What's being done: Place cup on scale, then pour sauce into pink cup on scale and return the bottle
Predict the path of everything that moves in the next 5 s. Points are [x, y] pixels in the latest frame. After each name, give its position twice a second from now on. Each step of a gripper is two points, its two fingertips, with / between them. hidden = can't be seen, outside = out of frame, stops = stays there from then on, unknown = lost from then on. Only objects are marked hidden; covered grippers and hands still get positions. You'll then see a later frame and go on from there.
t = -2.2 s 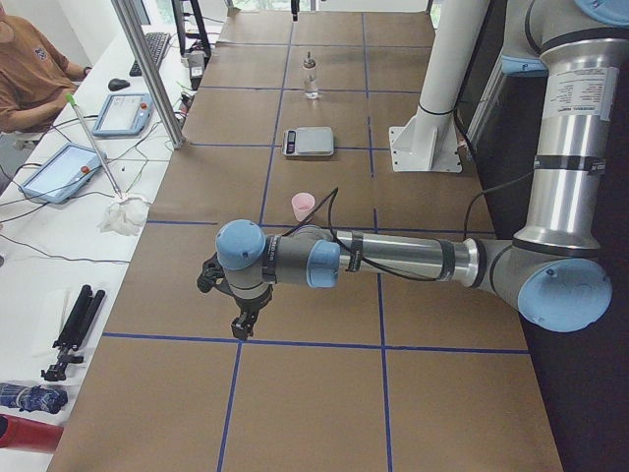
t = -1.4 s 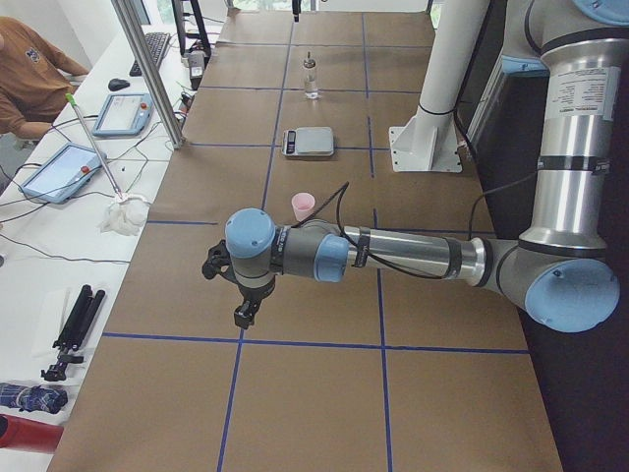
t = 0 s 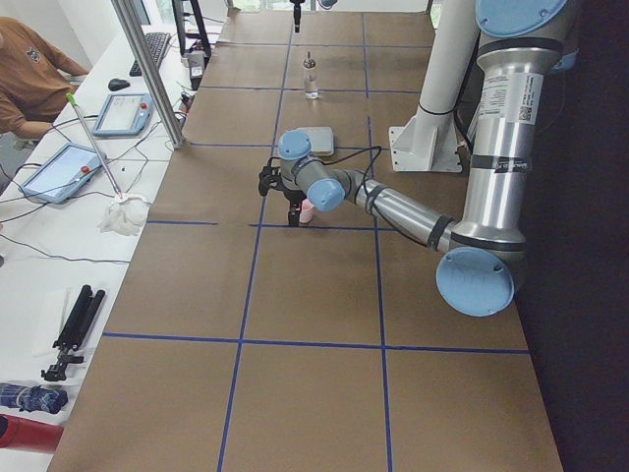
pink cup: [304, 207] [304, 207] [304, 207] [307, 185] [312, 139] [313, 130] stops
robot's left gripper: [297, 223]/[302, 200] [305, 220]/[308, 198] [304, 223]/[307, 204] [305, 203]/[305, 202] [314, 143]/[313, 143] [315, 125]/[315, 124] [317, 132]/[317, 131] [316, 134]/[316, 129] [318, 120]/[318, 101] [310, 121]/[309, 101] [301, 126]/[300, 105]
robot's right gripper: [296, 32]/[296, 25] [297, 32]/[297, 25] [297, 32]/[298, 26] [297, 32]/[298, 26] [297, 32]/[298, 26] [298, 32]/[298, 26] [298, 32]/[298, 26] [298, 32]/[298, 26] [298, 33]/[298, 27] [313, 39]/[312, 34] [328, 69]/[326, 61]

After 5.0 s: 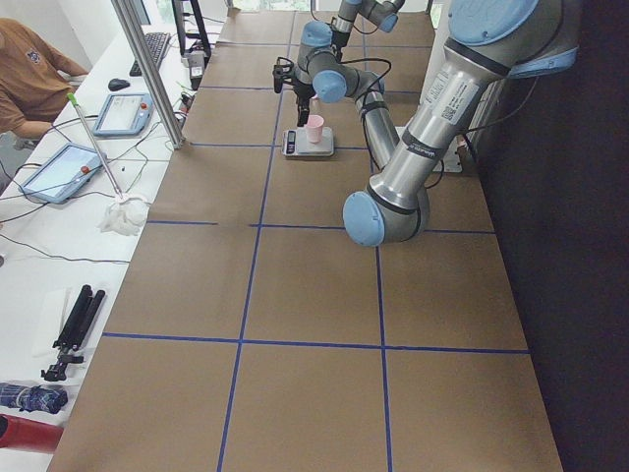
robot's left gripper: [300, 126]/[300, 105] [294, 132]/[293, 112] [274, 164]/[282, 146] [246, 208]/[263, 192] [227, 241]/[250, 226] [222, 248]/[245, 233] [222, 247]/[245, 232] [221, 246]/[245, 231] [221, 246]/[245, 231] stops
robot's right gripper: [329, 71]/[326, 63] [327, 80]/[327, 70] [319, 80]/[320, 69] [318, 84]/[319, 73] [317, 85]/[319, 75] [316, 87]/[318, 76] [312, 86]/[315, 75] [308, 84]/[311, 72] [307, 85]/[310, 74] [306, 86]/[309, 76] [304, 86]/[305, 78]

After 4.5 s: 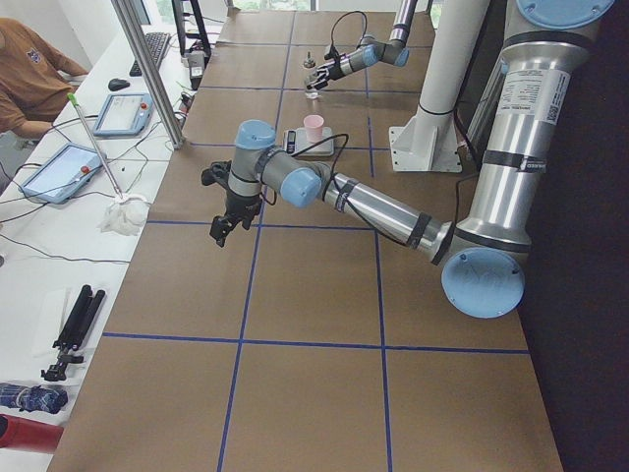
clear glass sauce bottle with metal spout: [311, 79] [309, 80] [307, 81] [306, 83] [306, 86] [308, 89] [309, 91] [308, 94] [307, 93] stops
robot's right gripper: [306, 86]/[309, 76] [304, 86]/[306, 78] [303, 85]/[303, 75] [301, 93]/[300, 81] [302, 97]/[299, 83] [304, 97]/[300, 82] [306, 97]/[301, 82] [305, 99]/[299, 86] [302, 94]/[296, 82] [299, 89]/[294, 79] [298, 86]/[292, 77]

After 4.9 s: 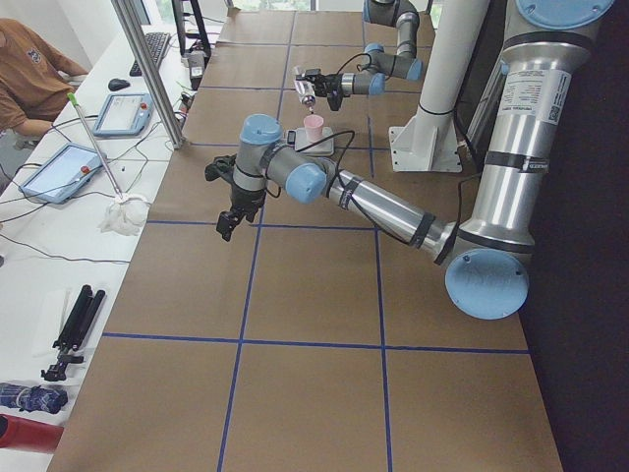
clear glass sauce bottle with metal spout: [305, 88] [305, 87] [305, 85] [306, 84] [307, 84] [308, 84] [310, 80] [312, 75] stops
robot's right gripper: [298, 87]/[293, 77] [296, 84]/[292, 75] [296, 82]/[291, 74] [297, 81]/[293, 70] [299, 84]/[295, 70] [302, 91]/[299, 75] [302, 91]/[302, 79] [308, 82]/[308, 74] stops

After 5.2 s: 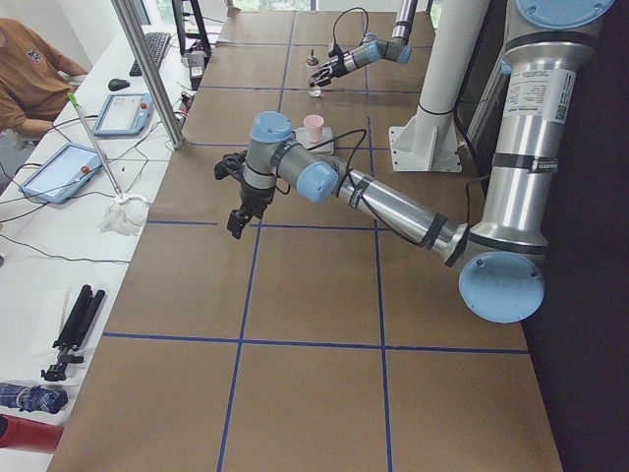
robot's left gripper: [237, 237]/[258, 219] [236, 235]/[257, 218] [236, 234]/[256, 216] [236, 233]/[256, 216] [236, 233]/[256, 216] [236, 234]/[256, 216] [237, 236]/[257, 218] [241, 251]/[261, 231] [227, 296]/[246, 270] [238, 313]/[252, 281] [261, 319]/[273, 286]
robot's right gripper: [309, 83]/[310, 76] [310, 84]/[312, 73] [315, 85]/[317, 74] [329, 86]/[329, 75] [337, 74]/[336, 65] [333, 68]/[331, 59] [306, 60]/[305, 51] [272, 48]/[271, 36] [282, 22]/[277, 11] [300, 12]/[295, 4] [305, 11]/[300, 3]

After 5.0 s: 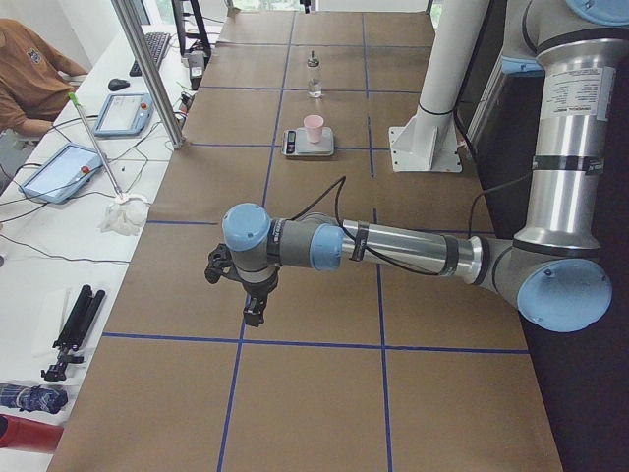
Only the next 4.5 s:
robot's left gripper: [261, 320]/[273, 287] [259, 322]/[273, 289] [252, 339]/[266, 305] [248, 353]/[262, 319] [245, 352]/[259, 318] [246, 353]/[260, 319] [248, 353]/[262, 318] [265, 361]/[275, 325] [274, 364]/[281, 328] [274, 365]/[281, 329]

